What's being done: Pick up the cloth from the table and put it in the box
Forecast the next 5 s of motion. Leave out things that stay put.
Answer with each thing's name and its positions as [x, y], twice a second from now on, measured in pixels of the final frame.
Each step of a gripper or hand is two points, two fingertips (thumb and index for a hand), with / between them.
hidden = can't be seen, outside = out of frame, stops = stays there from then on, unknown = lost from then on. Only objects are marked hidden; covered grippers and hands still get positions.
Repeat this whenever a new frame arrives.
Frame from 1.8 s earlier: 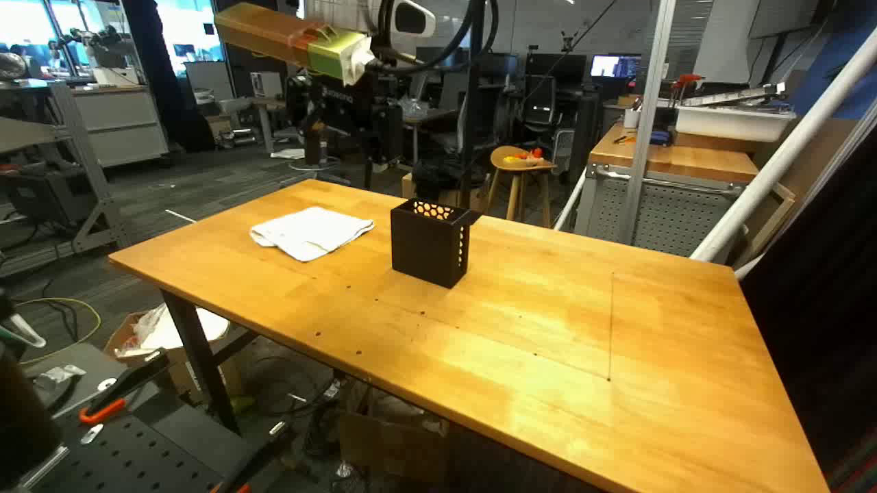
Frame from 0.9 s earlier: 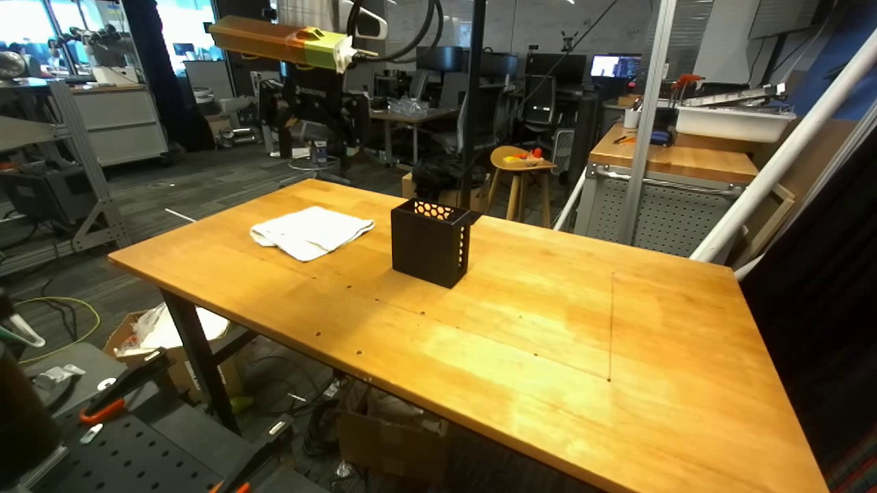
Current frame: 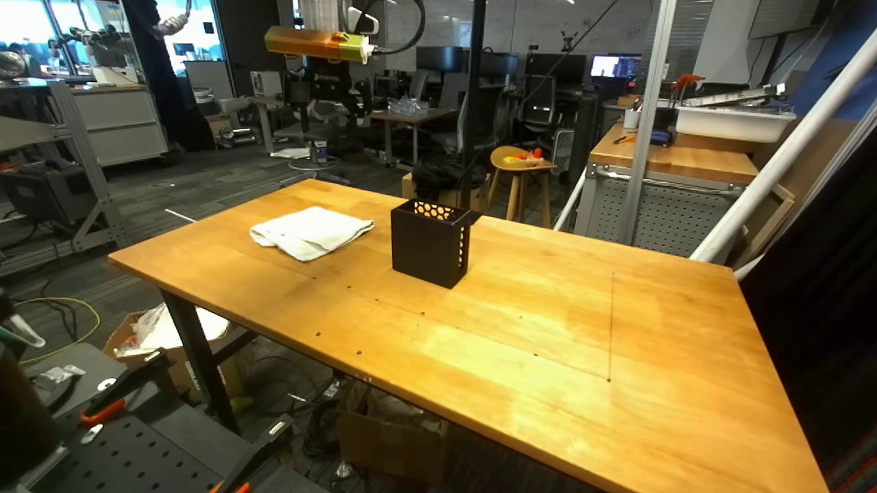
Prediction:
white cloth: [311, 233] [311, 233] [311, 233] [311, 233] [307, 233] [303, 234] [299, 234] [302, 227] [332, 211] [370, 200] [397, 201]
gripper: [355, 137]/[309, 134] [349, 138]/[308, 135] [338, 165]/[301, 162] [336, 200]/[300, 197] [336, 229]/[301, 225] [326, 238]/[300, 235] [307, 234]/[301, 233] [302, 219]/[302, 219] [333, 200]/[333, 200] [400, 178]/[400, 178] [450, 179]/[450, 179]

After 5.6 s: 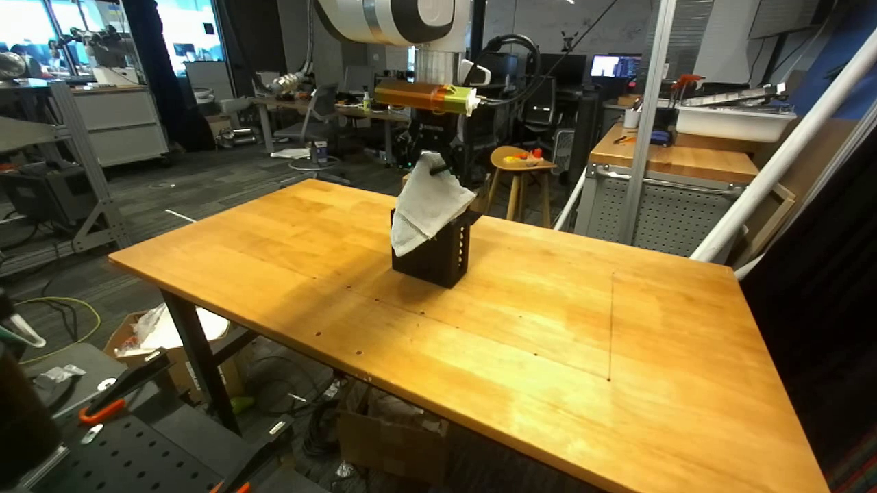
white cloth: [429, 203] [432, 220] [432, 218] [423, 214] [432, 223] [439, 222] [444, 222] [448, 221] stops
black perforated box: [430, 242] [430, 242] [430, 242] [430, 242] [433, 243] [438, 246] [441, 246] [445, 246] stops
gripper: [430, 192]/[430, 192] [427, 212]/[427, 212] [425, 209]/[425, 209] [414, 209]/[414, 209] [426, 220]/[426, 220] [426, 229]/[426, 229] [438, 225]/[420, 219] [454, 207]/[423, 199] [456, 192]/[445, 191] [446, 185]/[446, 185] [443, 196]/[442, 196]

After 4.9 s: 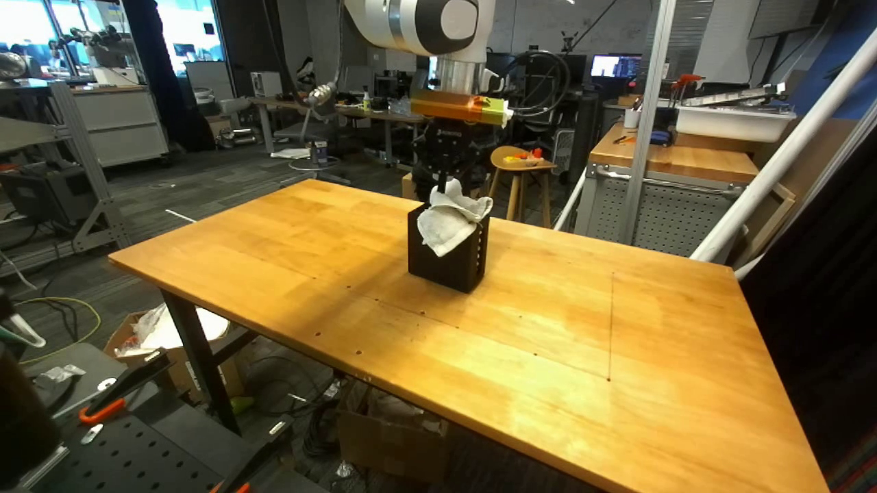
white cloth: [451, 219] [455, 221] [459, 223] [463, 225] stops
operator's hand: outside outside outside [14, 251]/[42, 265] [3, 218]/[29, 229] outside outside outside outside outside outside
gripper: [443, 194]/[443, 194] [440, 208]/[440, 208] [443, 232]/[443, 232] [447, 248]/[447, 248] [446, 264]/[446, 264] [455, 245]/[455, 245] [480, 219]/[480, 219] [486, 217]/[486, 217] [465, 219]/[464, 219] stops

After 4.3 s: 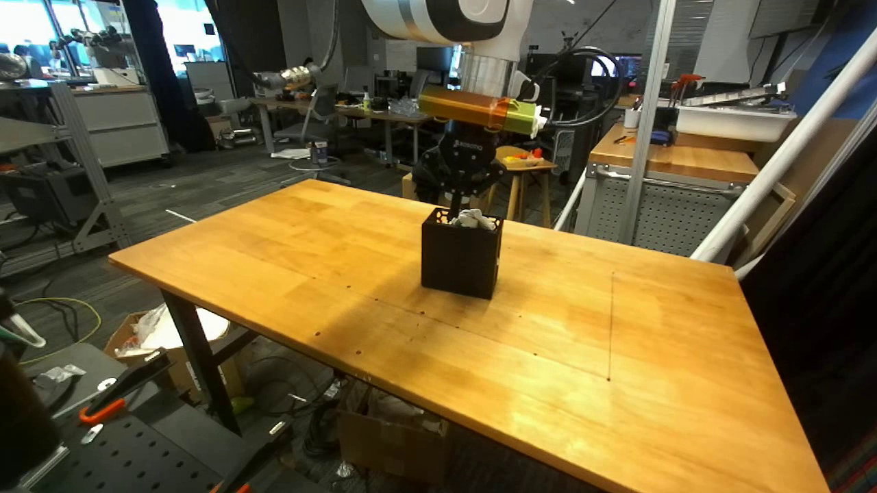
white cloth: [467, 231] [468, 230] [469, 228] [469, 230] [466, 237] [463, 244] [462, 249] [461, 253] [461, 252] [463, 246] [463, 242]
operator's hand: outside outside outside [2, 196]/[31, 206] [5, 218]/[33, 230] [7, 240]/[34, 253] [6, 245]/[33, 259] [2, 226]/[25, 237] [0, 206]/[24, 217] [1, 187]/[27, 197] [11, 175]/[47, 192]
gripper: [457, 218]/[456, 218] [457, 219]/[457, 219] [466, 215]/[465, 214] [471, 222]/[471, 222] [472, 232]/[471, 232] [458, 241]/[458, 241] [445, 260]/[445, 260] [446, 263]/[446, 263] [453, 256]/[452, 256] [460, 233]/[460, 233] [466, 221]/[466, 220]

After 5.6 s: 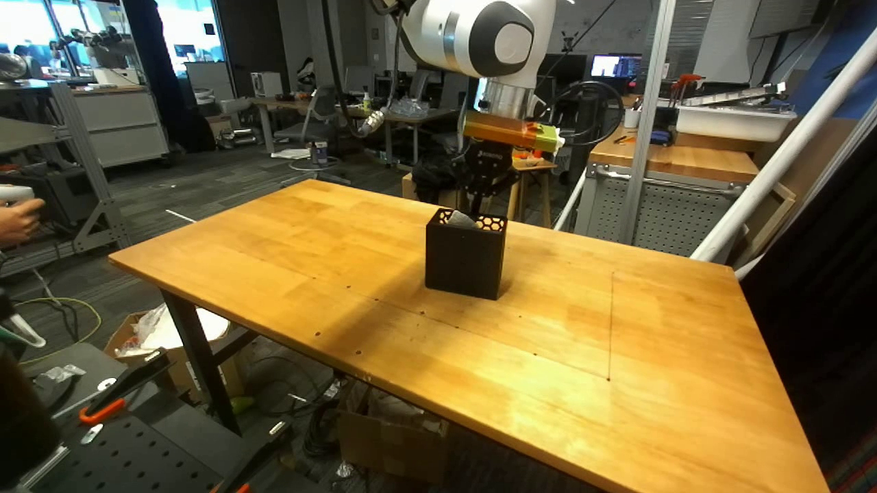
operator's hand: [7, 188]/[42, 203] [2, 179]/[24, 191] [0, 173]/[12, 182] outside outside outside [0, 190]/[13, 199] [2, 197]/[30, 208] [6, 208]/[40, 222] [3, 223]/[30, 237] [0, 234]/[23, 248]
gripper: [477, 215]/[476, 215] [471, 214]/[471, 214] [463, 211]/[463, 211] [463, 205]/[463, 204] [451, 209]/[451, 209] [444, 219]/[443, 219] [445, 221]/[445, 221] [451, 222]/[450, 222] [457, 231]/[456, 231] [457, 251]/[456, 251] [454, 256]/[454, 256]

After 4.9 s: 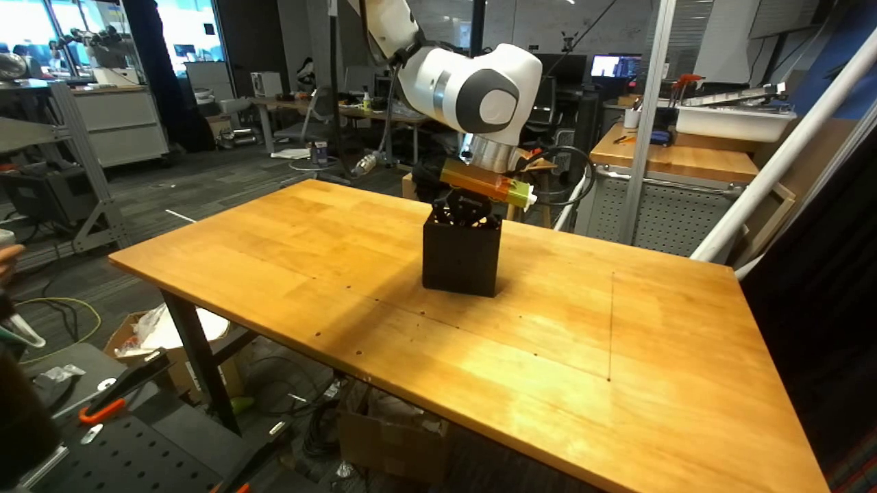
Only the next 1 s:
gripper: [454, 256]/[453, 256] [459, 245]/[458, 244] [465, 187]/[463, 186]

